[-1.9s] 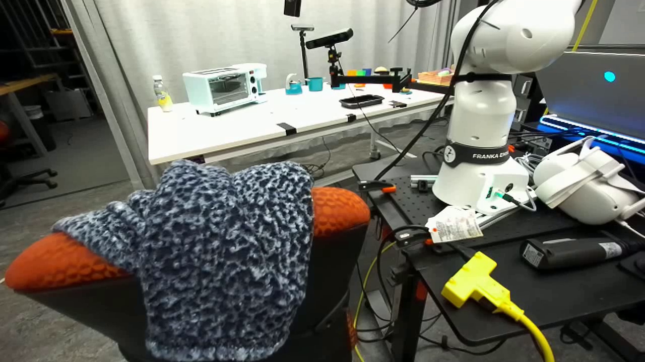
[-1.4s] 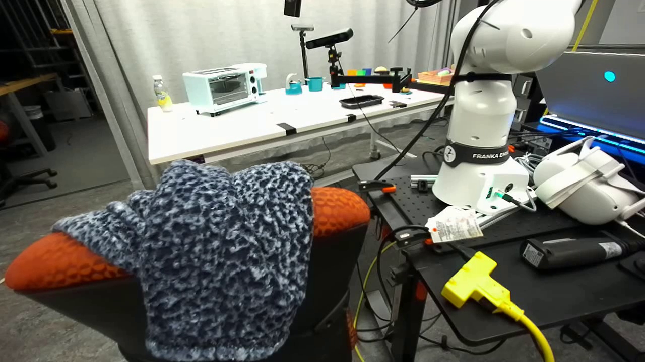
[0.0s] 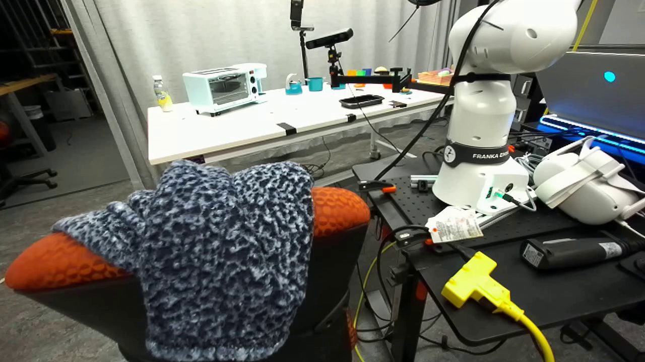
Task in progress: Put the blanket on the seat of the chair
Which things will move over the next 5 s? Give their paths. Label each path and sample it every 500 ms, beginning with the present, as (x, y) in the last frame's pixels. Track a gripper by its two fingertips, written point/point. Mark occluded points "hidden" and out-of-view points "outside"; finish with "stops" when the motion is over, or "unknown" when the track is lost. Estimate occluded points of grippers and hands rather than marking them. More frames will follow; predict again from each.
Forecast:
gripper: (295, 26)/(295, 21) (295, 27)/(296, 22) (292, 31)/(303, 27) (335, 15)/(361, 4) (352, 8)/outside (352, 9)/outside (315, 23)/(354, 14) (294, 60)/(358, 56) (292, 131)/(370, 141) (259, 171)/(351, 189) (214, 190)/(315, 213)

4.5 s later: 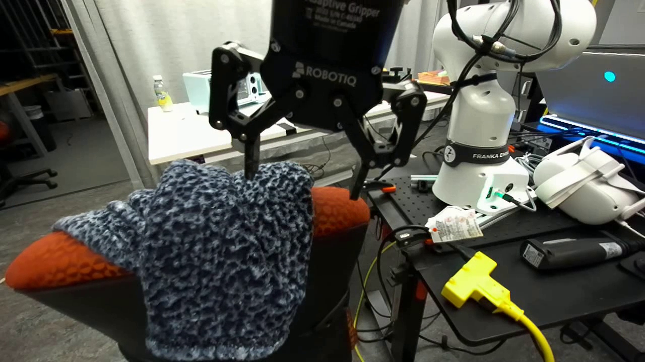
gripper: (256, 173)/(349, 192) (213, 192)/(315, 215) (214, 200)/(315, 223) (216, 201)/(316, 223) (218, 203)/(317, 225) (235, 191)/(325, 211) (246, 176)/(328, 204) (253, 167)/(332, 198) (252, 167)/(330, 198) (190, 145)/(260, 185) (117, 181)/(194, 228)

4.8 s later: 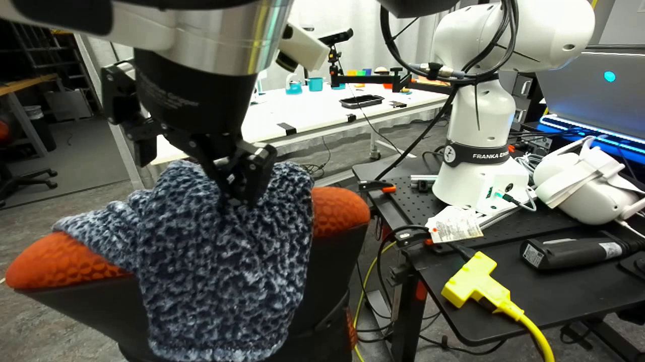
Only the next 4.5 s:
blue-gray fluffy blanket: (206, 253) (207, 253) (208, 252) (204, 235) (193, 195) (226, 159) hidden hidden hidden hidden
gripper: (148, 162)/(220, 206) (112, 221)/(185, 264) (141, 249)/(190, 280) (154, 255)/(169, 266) (152, 128)/(155, 132) (191, 48)/(192, 51) (219, 59)/(223, 73) (219, 60)/(226, 95) (208, 63)/(209, 100) (191, 66)/(182, 100)

